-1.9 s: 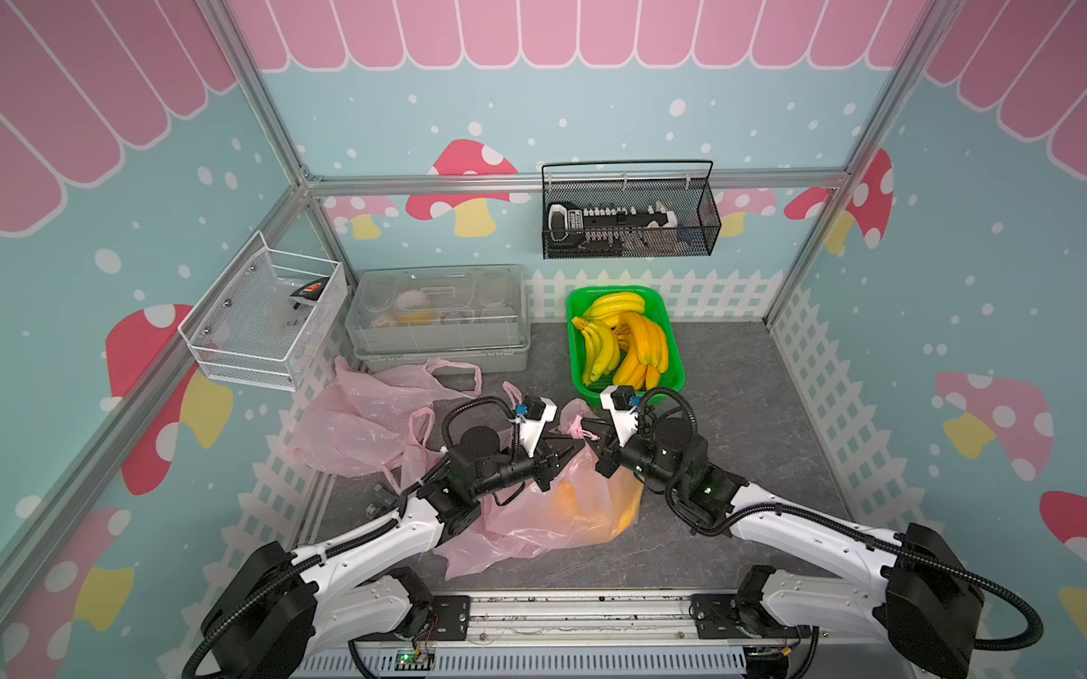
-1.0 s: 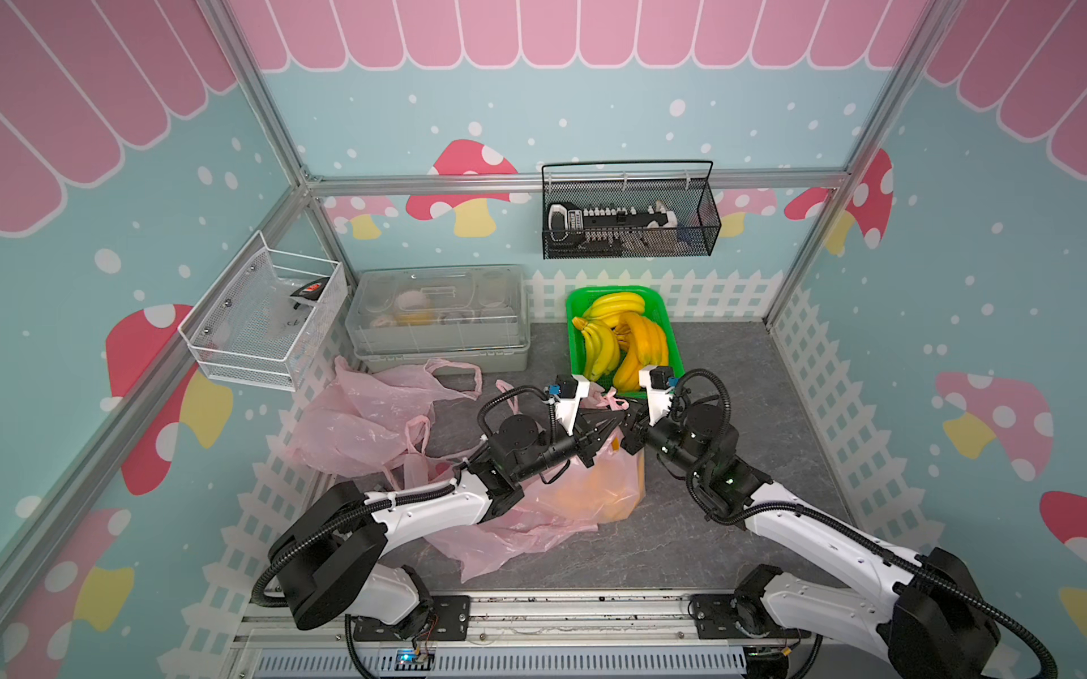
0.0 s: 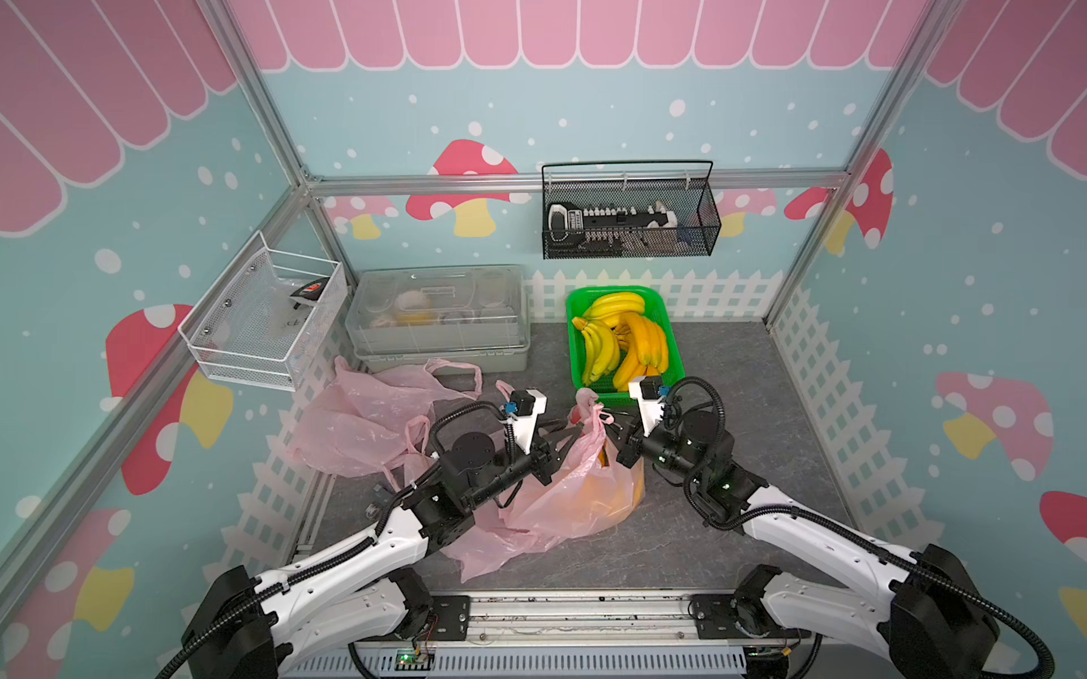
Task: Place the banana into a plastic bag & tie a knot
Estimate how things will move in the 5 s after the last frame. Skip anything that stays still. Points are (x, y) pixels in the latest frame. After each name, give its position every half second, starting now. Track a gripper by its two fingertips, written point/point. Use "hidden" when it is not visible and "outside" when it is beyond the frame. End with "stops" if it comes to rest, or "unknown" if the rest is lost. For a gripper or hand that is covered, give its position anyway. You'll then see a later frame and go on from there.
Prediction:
robot's left gripper: (568, 421)/(579, 430) (579, 426)/(587, 434) (587, 419)/(592, 423) (587, 419)/(588, 420) (586, 419)/(587, 420) (590, 423)/(591, 424) (550, 410)/(551, 410) (471, 418)/(472, 418) (536, 405)/(550, 412) (563, 400)/(577, 409) (549, 390)/(578, 405)
robot's right gripper: (594, 416)/(594, 416) (592, 416)/(592, 416) (590, 418)/(590, 418) (594, 422)/(599, 417) (603, 423)/(615, 412) (599, 415)/(605, 410) (619, 419)/(619, 419) (658, 447)/(658, 447) (646, 432)/(646, 432) stops

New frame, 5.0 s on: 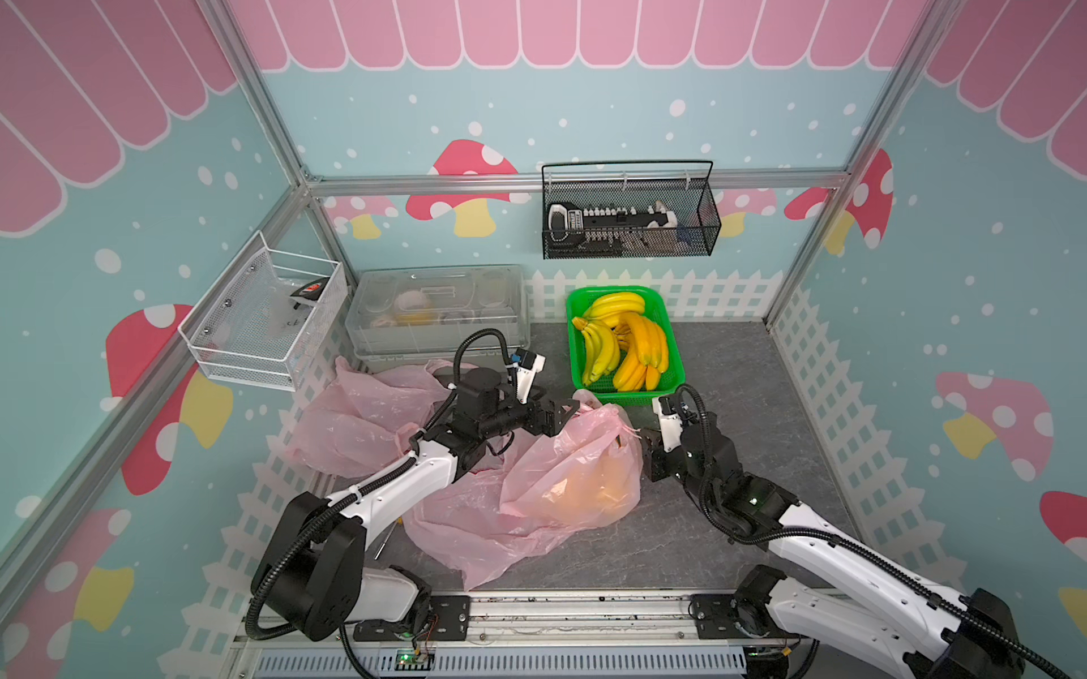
pink plastic bag of bananas: (574, 465) (574, 465) (572, 468) (566, 475) (569, 458) (654, 406) (714, 375) (782, 413) (791, 452) (799, 439) (800, 436)
robot's left gripper: (549, 390)/(578, 405) (568, 403)/(579, 409) (574, 403)/(574, 403) (515, 415)/(516, 415) (516, 391)/(517, 391) (604, 317)/(605, 317) (710, 309)/(711, 309) (735, 323)/(751, 327) (607, 360)/(652, 371) (430, 459)/(469, 447) (430, 487)/(458, 471)
robot's right gripper: (641, 433)/(641, 433) (641, 433)/(641, 433) (642, 432)/(642, 432) (636, 441)/(636, 441) (646, 417)/(646, 417) (753, 326)/(754, 326) (809, 315)/(809, 315) (810, 323)/(831, 331) (751, 342)/(800, 354) (634, 427)/(670, 418) (632, 430)/(667, 421)

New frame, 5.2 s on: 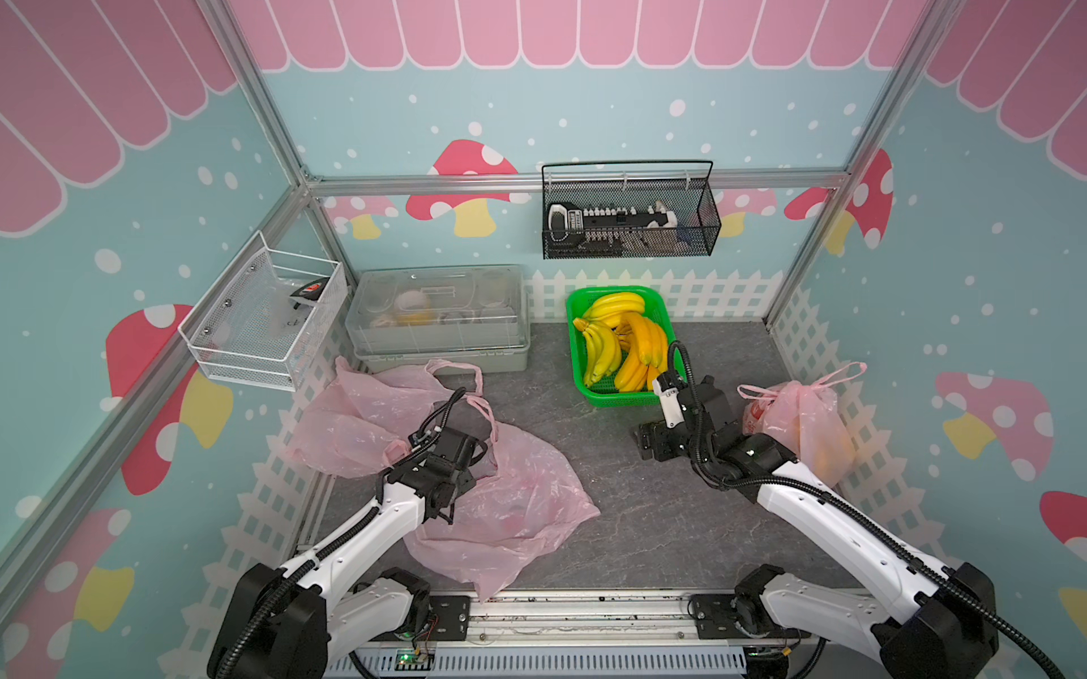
pink plastic bag with red print: (498, 506) (508, 501) (533, 492) (556, 486) (565, 479) (567, 481) (570, 482) (576, 472) (576, 474) (578, 468) (525, 422)
robot's left gripper: (438, 487)/(459, 474) (456, 489)/(476, 479) (493, 466)/(493, 466) (527, 428)/(527, 428) (535, 431)/(536, 431) (544, 436)/(545, 436) (496, 427)/(522, 424) (508, 413)/(543, 424) (517, 409)/(553, 429) (538, 414)/(553, 426) (517, 382)/(518, 383)
robot's right gripper: (631, 430)/(666, 422) (628, 430)/(663, 422) (630, 430)/(664, 421) (597, 440)/(631, 433) (585, 427)/(617, 427) (588, 426)/(600, 426) (605, 409)/(605, 409) (603, 404)/(603, 404) (604, 406)/(604, 406) (607, 403)/(608, 403) (589, 367)/(593, 364)

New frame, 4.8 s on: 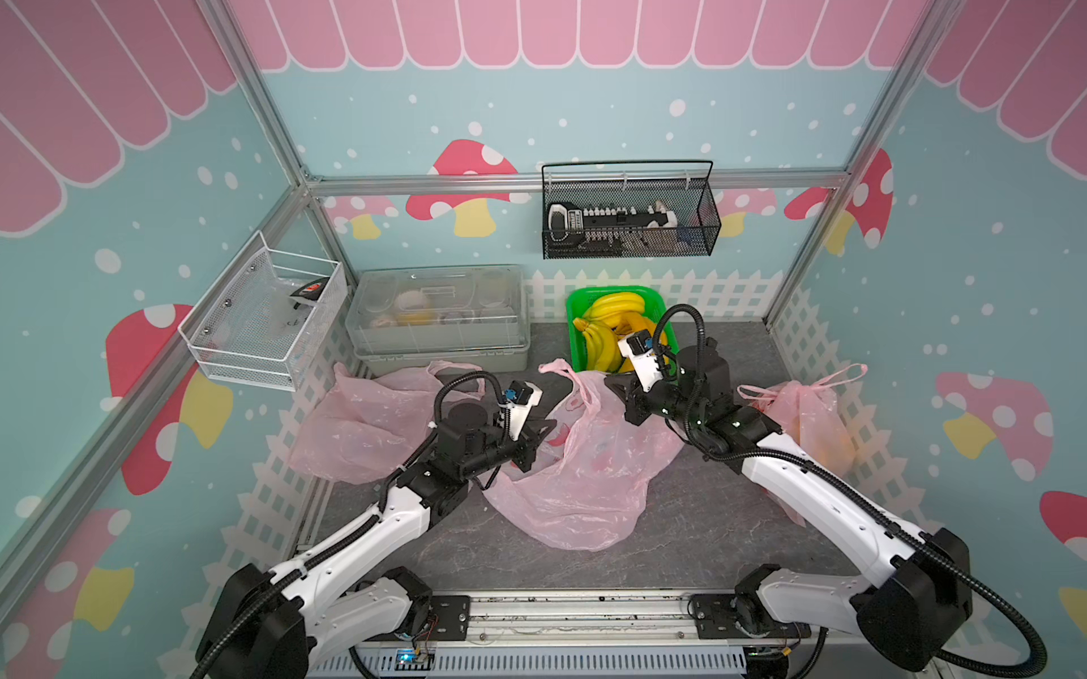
pink plastic bag with red print: (581, 460) (498, 402) (505, 406) (522, 421) (533, 419) stops
orange-yellow banana bunch: (640, 341) (640, 341) (640, 341) (640, 341) (640, 341) (640, 341) (637, 341) (638, 368) (626, 428) (621, 453) (617, 460)
yellow banana bunch: (596, 350) (596, 350) (596, 350) (596, 350) (596, 350) (598, 354) (597, 369) stops
robot's left gripper: (554, 422)/(555, 422) (430, 349)/(431, 349) (523, 407)/(524, 406) (538, 399)/(539, 398) (543, 382)/(543, 382) (540, 384)/(541, 384) (541, 387)/(542, 387) (545, 385)/(546, 385) (556, 382)/(557, 382) (557, 383)/(558, 383) (565, 393)/(565, 393)
robot's right gripper: (605, 381)/(605, 381) (563, 368)/(582, 358) (564, 425)/(581, 420) (625, 377)/(652, 376) (633, 349)/(663, 346) (644, 339)/(655, 337) (654, 345)/(665, 344) (656, 381)/(668, 378) (645, 459)/(657, 455) (646, 473)/(657, 470) (636, 472)/(647, 470)

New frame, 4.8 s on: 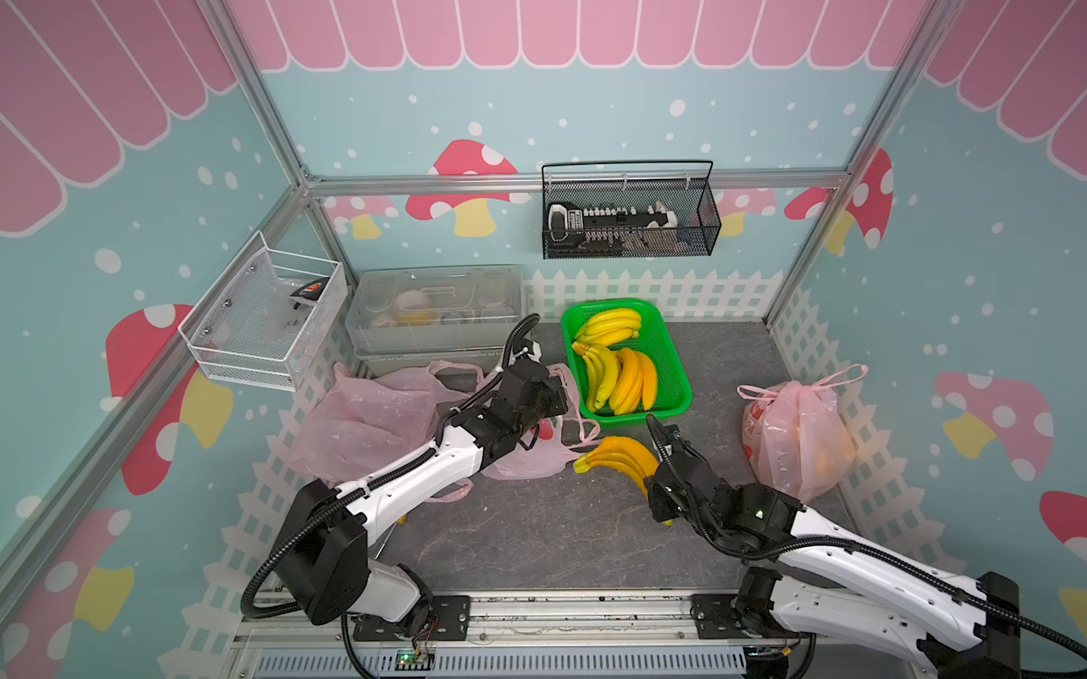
pink plastic bag with red print: (530, 419) (537, 431) (542, 441) (558, 412) (524, 422) (515, 444) (515, 455) stops
orange-yellow banana bunch: (625, 465) (605, 451) (590, 449) (587, 435) (552, 431) (538, 442) (530, 448) (528, 458) stops
robot's left gripper: (559, 384)/(560, 384) (548, 410)/(549, 410) (565, 411)/(566, 411) (586, 427)/(587, 427) (560, 421)/(561, 421) (513, 421)/(514, 420) (534, 420)/(534, 419) (512, 418)/(512, 417) stops
robot's right gripper: (646, 481)/(657, 479) (632, 453)/(643, 451) (607, 459)/(618, 457) (602, 439)/(612, 438) (550, 432)/(559, 431) (547, 452)/(556, 450) (536, 458)/(545, 456) (550, 456)/(575, 449) (626, 404)/(655, 403) (614, 374)/(639, 373) (594, 367)/(617, 363)

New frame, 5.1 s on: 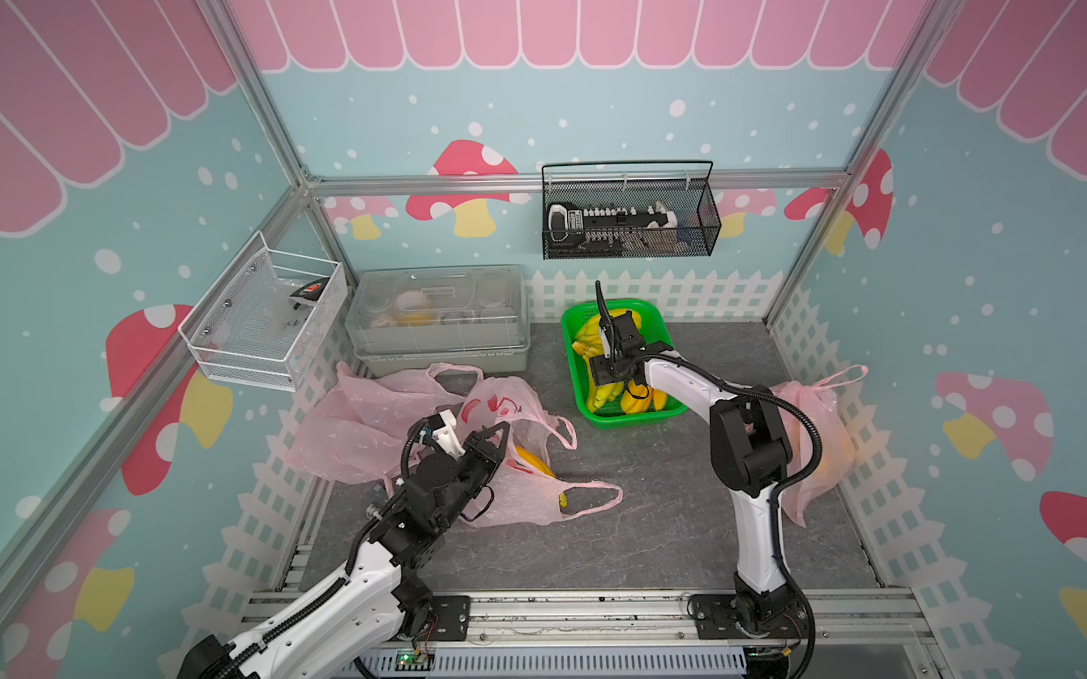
pink plastic bag with red print: (513, 455) (513, 455) (513, 455) (513, 455) (508, 458) (506, 462) (511, 450) (496, 455) stops
orange-yellow banana bunch: (528, 460) (528, 460) (528, 460) (528, 460) (528, 465) (523, 470) (522, 461) (511, 459) stops
yellow banana bunch: (600, 375) (604, 370) (617, 393) (630, 487) (593, 494) (550, 477) (540, 459) (526, 450) (525, 463) (529, 475) (530, 475)
robot's left gripper: (507, 425)/(507, 424) (507, 425)/(508, 424) (508, 428)/(509, 427) (510, 427)/(510, 427) (517, 427)/(517, 427) (527, 432)/(528, 432) (531, 433)/(532, 432) (530, 431)/(531, 430) (516, 430)/(516, 429) (522, 428)/(523, 428) (508, 430)/(527, 421)
robot's right gripper: (594, 371)/(617, 367) (604, 368)/(615, 366) (623, 362)/(635, 360) (633, 473)/(645, 468) (594, 478)/(606, 473) (552, 458)/(562, 454) (537, 435)/(548, 434) (518, 411)/(534, 412) (530, 434)/(553, 432) (568, 473)/(589, 464) (574, 484)/(596, 470)

